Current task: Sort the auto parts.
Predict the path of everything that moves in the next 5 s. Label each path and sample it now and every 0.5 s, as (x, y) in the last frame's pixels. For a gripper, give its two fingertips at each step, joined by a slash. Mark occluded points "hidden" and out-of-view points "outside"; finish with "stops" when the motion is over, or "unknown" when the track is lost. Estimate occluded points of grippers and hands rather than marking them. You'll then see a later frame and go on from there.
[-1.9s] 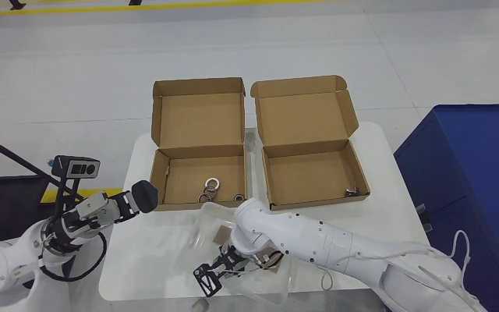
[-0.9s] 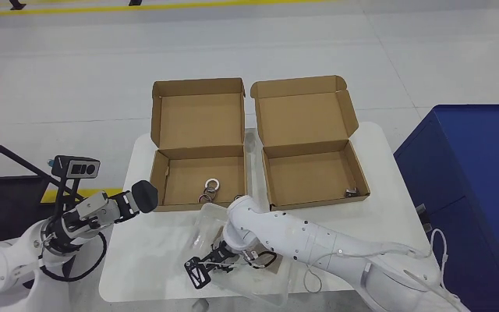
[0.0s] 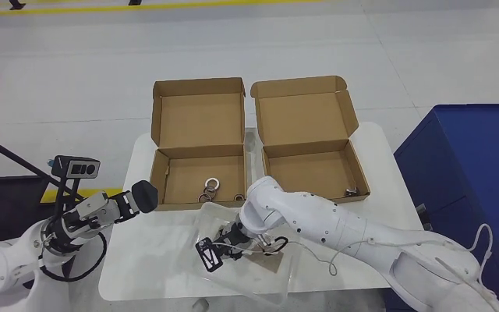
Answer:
small silver bolt: hidden hidden hidden hidden hidden hidden hidden hidden (208, 239) (203, 261) (207, 271)
right gripper: (222, 229)/(227, 256) (223, 229)/(229, 256) (228, 232)/(234, 253) (233, 234)/(238, 250) (234, 241)/(237, 249) (233, 244)/(236, 250) (232, 246)/(235, 250) (220, 240)/(223, 245) (208, 234)/(211, 239) (213, 211)/(214, 215) (214, 217)/(216, 222)

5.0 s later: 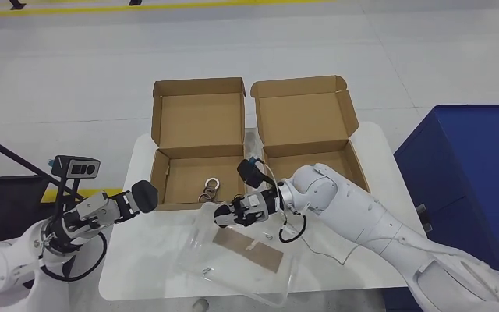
small silver bolt: (207, 271) (207, 271) (207, 271) (207, 271) (207, 271) (207, 271) (208, 270) (208, 270) (208, 270) hidden (203, 261)
right gripper: (214, 217)/(216, 222) (212, 233)/(215, 240) (222, 233)/(231, 266) (217, 235)/(233, 273) (209, 240)/(227, 274) (203, 250)/(214, 274) (204, 259)/(211, 273) (205, 266)/(210, 272) (206, 267)/(210, 272) (205, 263)/(209, 268) (202, 258)/(206, 262)

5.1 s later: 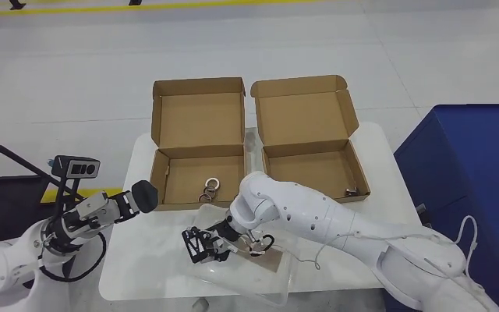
small silver bolt: (203, 261) (202, 267) (200, 272) (195, 272) (201, 268) (206, 266) (228, 264) (267, 257) (237, 248) (245, 247) (239, 247)
right gripper: (201, 257)/(205, 261) (200, 262)/(204, 268) (199, 267)/(202, 273) (194, 267)/(197, 273) (200, 266)/(204, 268) (205, 265)/(210, 263) (227, 264)/(232, 260) (265, 258)/(270, 254) (235, 250)/(240, 244) (243, 247)/(249, 243) (238, 245)/(243, 248)

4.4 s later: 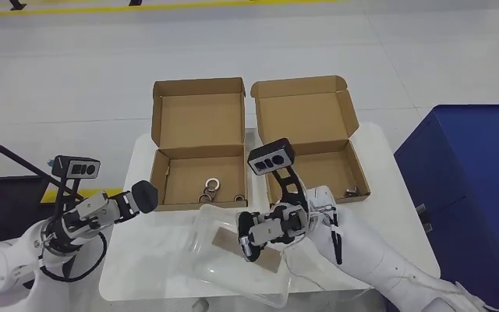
small silver bolt: (246, 246) (240, 247) (235, 247) (251, 249) (282, 253) (313, 257) (279, 250) (245, 243) (245, 254) (239, 233) (246, 186)
right gripper: (244, 247)/(250, 243) (239, 246)/(244, 247) (234, 244)/(239, 251) (250, 245)/(255, 255) (278, 248)/(286, 258) (307, 251)/(317, 261) (275, 246)/(284, 251) (243, 242)/(250, 241) (243, 255)/(249, 251) (238, 234)/(242, 229) (246, 188)/(249, 183)

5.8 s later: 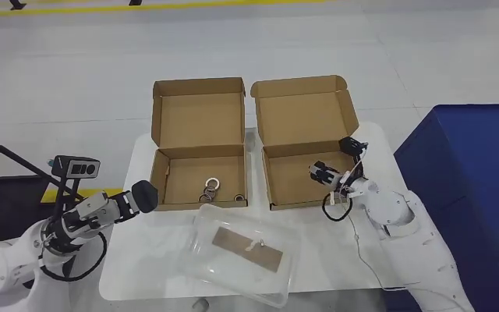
small silver bolt: (310, 170) (303, 176) (298, 181) (298, 186) (303, 192) (306, 192) (308, 191) (310, 191) (306, 192) stops
left gripper: (148, 196)/(151, 199) (148, 196)/(151, 199) (148, 196)/(151, 199) (148, 196)/(151, 199) (159, 201)/(164, 203) (189, 210)/(202, 210) (219, 220)/(241, 217) (248, 233)/(276, 230) (259, 244)/(285, 247) (260, 243)/(286, 247) (255, 243)/(283, 248)
right gripper: (310, 172)/(312, 167) (328, 171)/(331, 163) (338, 169)/(342, 159) (326, 164)/(332, 153) (337, 162)/(350, 154) (355, 157)/(370, 149) (374, 153)/(390, 144) (388, 149)/(405, 140) stops

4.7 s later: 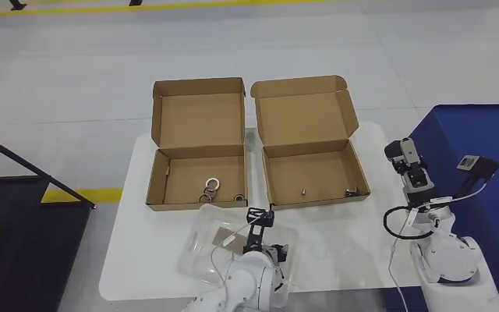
small silver bolt: hidden hidden hidden hidden hidden hidden hidden (310, 257) (271, 251) (237, 251) (220, 294)
left gripper: (260, 243)/(286, 246) (252, 244)/(281, 250) (250, 241)/(280, 249) (249, 241)/(278, 249) (252, 242)/(272, 248) (258, 243)/(266, 245) (282, 240)/(287, 244) (306, 253)/(304, 256) (273, 248)/(272, 252) (236, 247)/(240, 251) (216, 288)/(222, 291)

